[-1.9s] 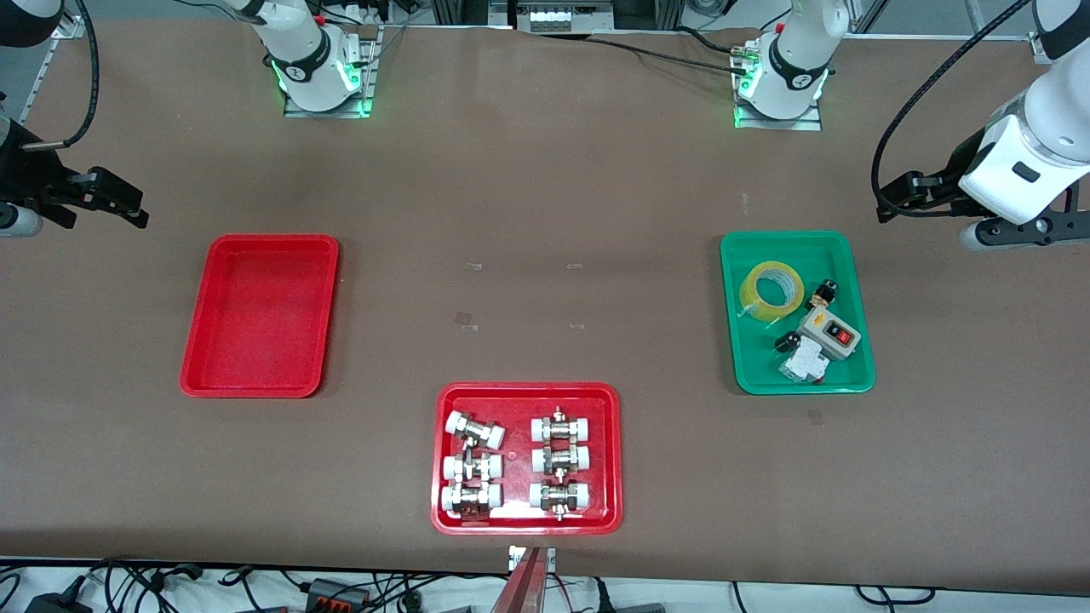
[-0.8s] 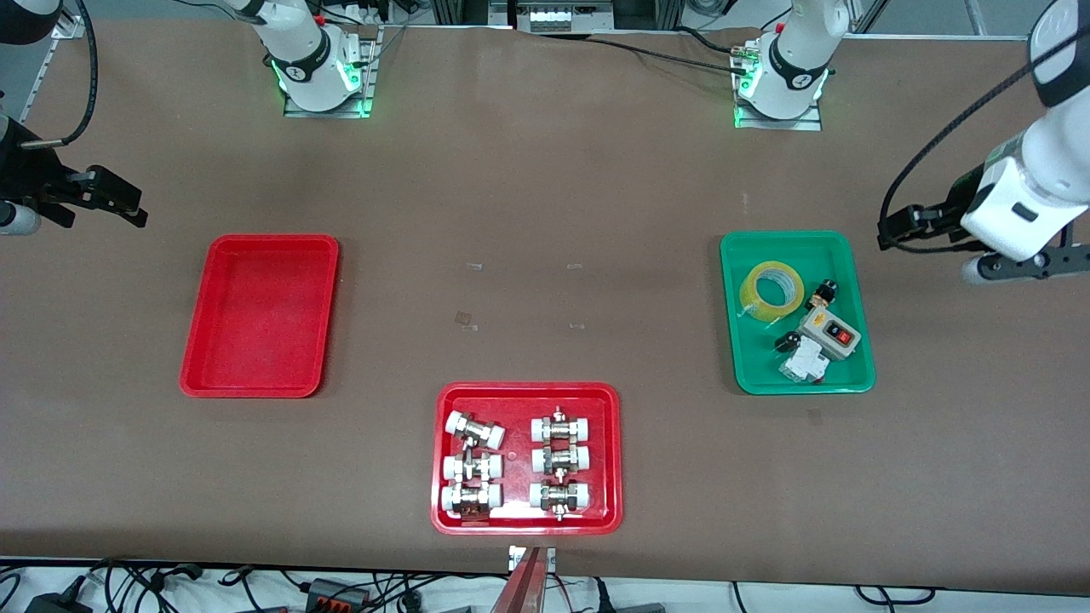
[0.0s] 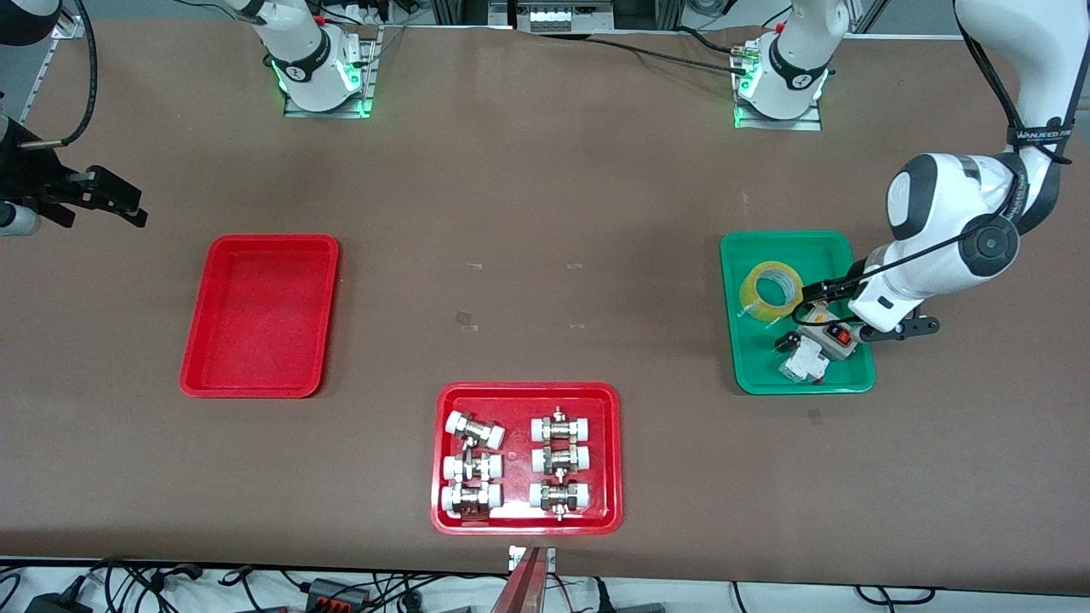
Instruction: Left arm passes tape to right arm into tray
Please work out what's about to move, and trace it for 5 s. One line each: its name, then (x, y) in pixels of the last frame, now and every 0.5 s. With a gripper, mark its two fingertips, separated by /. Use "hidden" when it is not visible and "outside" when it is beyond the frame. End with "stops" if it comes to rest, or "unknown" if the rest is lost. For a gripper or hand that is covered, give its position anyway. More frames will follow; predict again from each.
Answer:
yellow tape roll: (772, 291) (772, 291) (772, 291) (772, 291) (770, 291) (767, 290) (782, 288) (772, 271) (729, 242) (621, 249) (541, 282)
robot's left gripper: (806, 297)/(852, 291) (787, 295)/(831, 289) (779, 293)/(822, 287) (775, 289)/(816, 282) (775, 287)/(796, 283) (783, 286)/(793, 284) (800, 281)/(810, 279) (796, 276)/(808, 274) (763, 235)/(777, 234) (637, 249)/(650, 251) (556, 279)/(567, 280)
robot's right gripper: (74, 221)/(140, 221) (72, 220)/(139, 221) (73, 220)/(140, 221) (72, 219)/(139, 220) (72, 219)/(139, 220) (72, 219)/(139, 220) (72, 219)/(139, 220) (73, 219)/(139, 220) (76, 219)/(142, 219) (136, 238)/(197, 234) (264, 257)/(310, 244)

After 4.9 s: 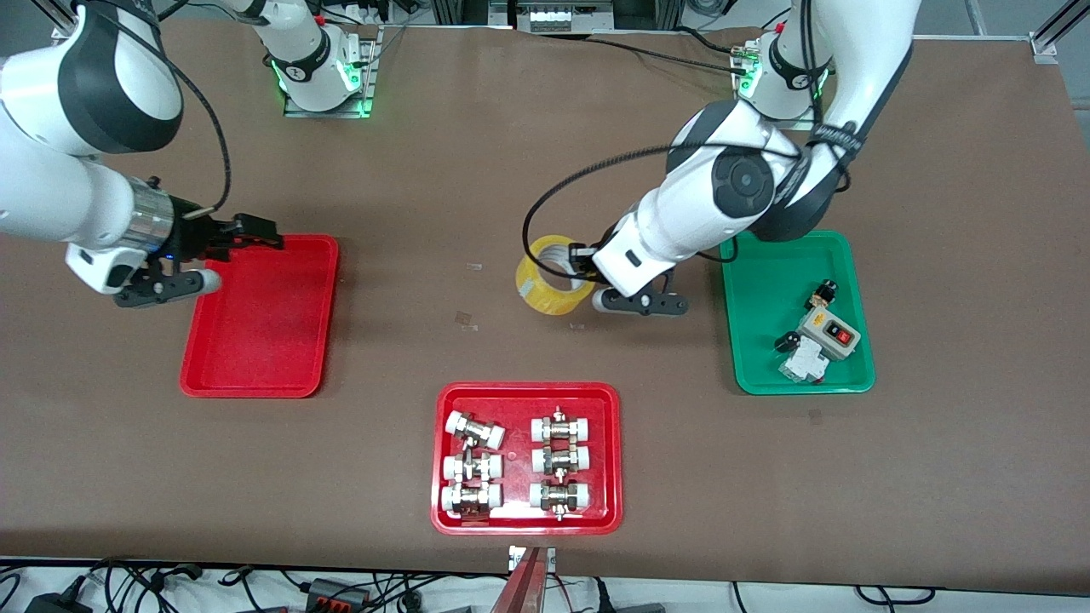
yellow tape roll: (555, 276) (497, 301) (476, 300) (459, 299) (451, 297) (450, 301) (451, 301) (444, 307) (428, 318) (379, 328) (323, 338)
robot's left gripper: (575, 273)/(587, 274) (518, 297)/(528, 298) (495, 293)/(505, 292) (479, 291)/(488, 288) (470, 288)/(479, 285) (469, 291)/(479, 288) (468, 293)/(480, 289) (473, 320)/(512, 308) (573, 318)/(620, 322) (734, 249)/(790, 267) (839, 233)/(903, 249)
robot's right gripper: (231, 255)/(280, 244) (344, 271)/(381, 252) (380, 293)/(408, 265) (405, 314)/(431, 282) (409, 318)/(434, 287) (420, 313)/(435, 293) (421, 312)/(435, 294) (421, 313)/(435, 295) (405, 324)/(420, 307) (354, 345)/(368, 332) (298, 348)/(310, 339)

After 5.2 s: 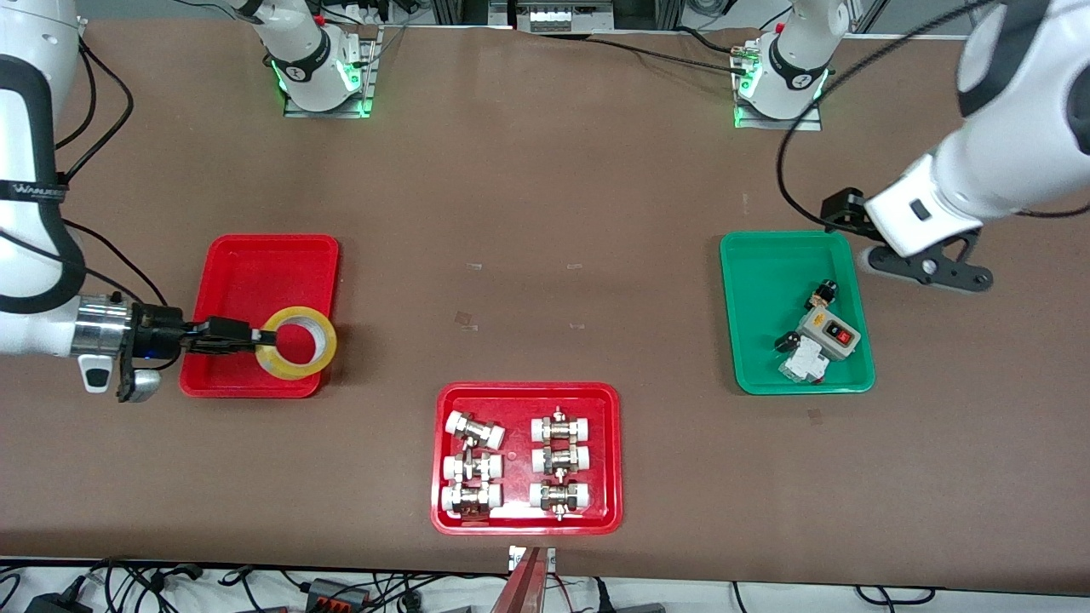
yellow tape roll: (296, 342) (286, 333) (276, 324) (266, 316) (258, 315) stops
robot's left gripper: (829, 226)/(895, 240) (875, 231)/(944, 237) (901, 242)/(970, 245) (904, 235)/(973, 239) (900, 230)/(968, 234) (899, 230)/(967, 234) (898, 230)/(966, 234) (891, 225)/(959, 230) stops
robot's right gripper: (266, 345)/(276, 339) (220, 330)/(229, 326) (235, 324)/(243, 320) (238, 318)/(244, 314) (235, 317)/(245, 310) (221, 319)/(241, 306) (191, 323)/(226, 307) (157, 303)/(210, 299) (94, 298)/(159, 296) (57, 299)/(127, 299) (46, 285)/(117, 287)

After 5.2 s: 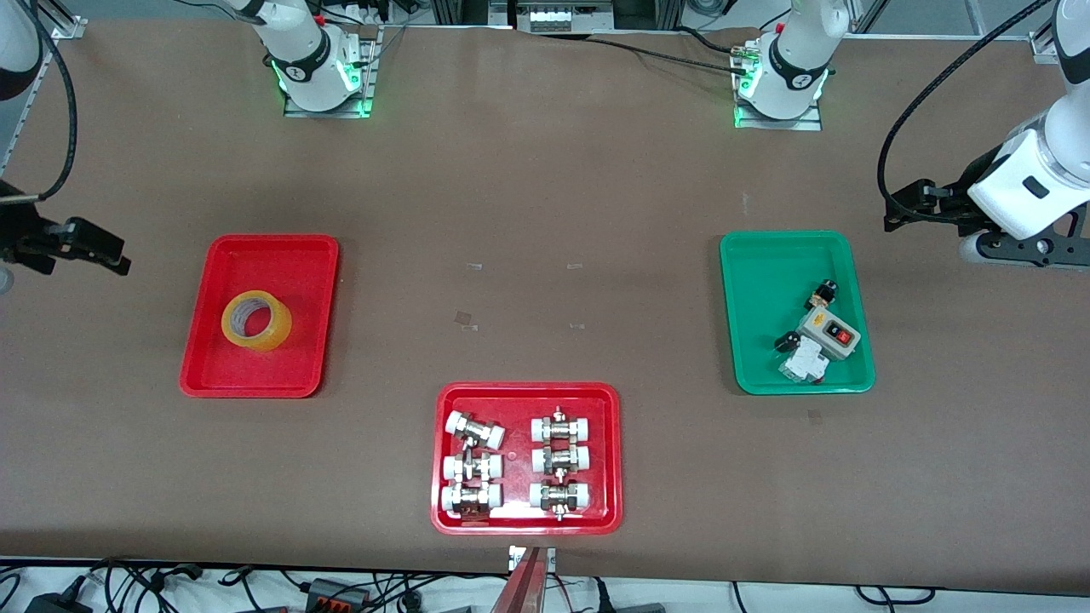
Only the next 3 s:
robot's right gripper: (53, 268)/(123, 270) (79, 236)/(145, 237) stops

